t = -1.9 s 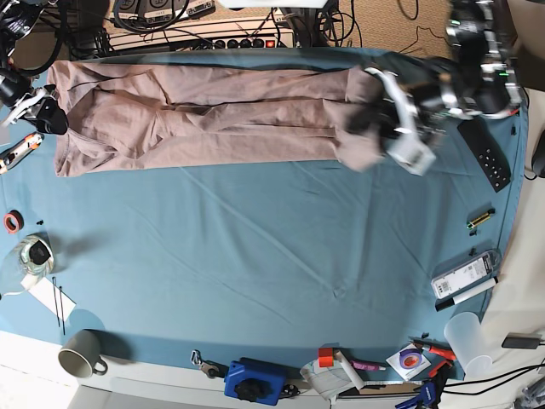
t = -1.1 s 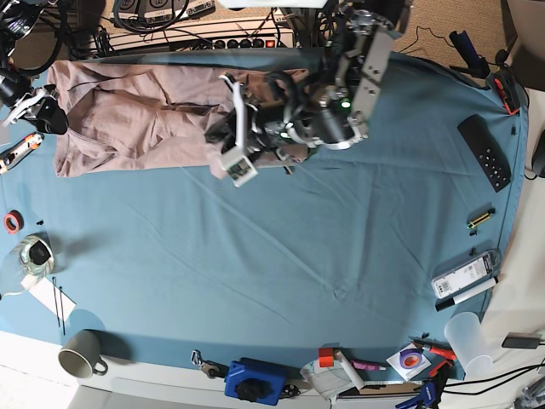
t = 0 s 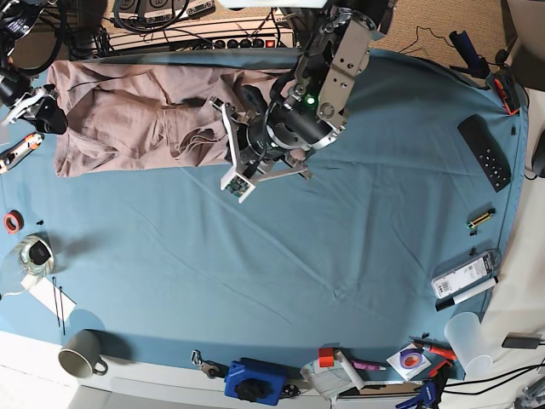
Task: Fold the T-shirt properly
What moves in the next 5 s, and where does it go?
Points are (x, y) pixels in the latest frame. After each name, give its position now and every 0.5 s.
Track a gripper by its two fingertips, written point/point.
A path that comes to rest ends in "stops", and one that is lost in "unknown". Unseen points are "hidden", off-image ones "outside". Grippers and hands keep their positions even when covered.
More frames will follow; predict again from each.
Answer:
dusty pink T-shirt: (175, 118) (175, 118) (175, 118) (175, 118) (175, 118) (175, 118) (175, 118) (176, 117) (177, 117) (152, 120) (131, 122)
robot's left gripper: (228, 161)/(227, 161) (208, 121)/(208, 121) (202, 122)/(202, 121) (249, 134)/(248, 134) (235, 111)/(235, 111) (233, 110)/(233, 109) (231, 109)/(231, 109) (231, 109)/(231, 109) (229, 109)/(229, 108) (225, 93)/(225, 92) (238, 72)/(238, 72)
robot's right gripper: (69, 123)/(59, 123) (69, 123)/(59, 123) (57, 124)/(48, 124) (9, 127)/outside outside (4, 124)/outside (40, 122)/(33, 113) (78, 123)/(70, 115) (88, 128)/(83, 121) (86, 118)/(86, 118) (39, 134)/(38, 133)

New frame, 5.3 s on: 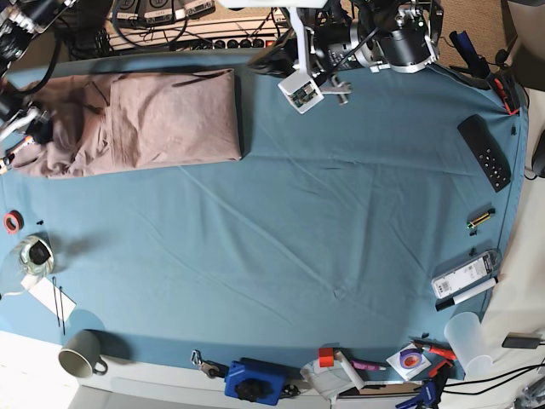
dusty pink T-shirt: (132, 122) (148, 127) (173, 125) (179, 123) (186, 118) stops
robot's left gripper: (250, 67)/(250, 67) (268, 63)/(268, 62) (250, 53)/(250, 53) (250, 52)/(250, 51) (250, 51)/(249, 50) (256, 67)/(256, 66) (298, 113)/(298, 113) (385, 140)/(384, 140) (433, 99)/(433, 99) (428, 22)/(427, 21) outside
robot's right gripper: (55, 135)/(53, 134) (101, 154)/(99, 155) (190, 118)/(188, 120) (221, 130)/(217, 135) (246, 131)/(242, 138) (162, 160)/(161, 161) (176, 149)/(176, 149) (146, 181)/(146, 181) (156, 105)/(156, 105) (150, 23)/(150, 23) outside

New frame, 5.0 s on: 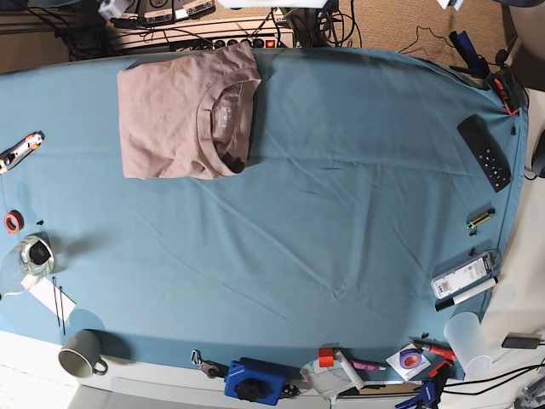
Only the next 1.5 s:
robot's left gripper: outside outside (401, 1)/(401, 1) (395, 7)/(394, 7)
robot's right gripper: outside outside (194, 13)/(193, 13) (192, 21)/(191, 21)

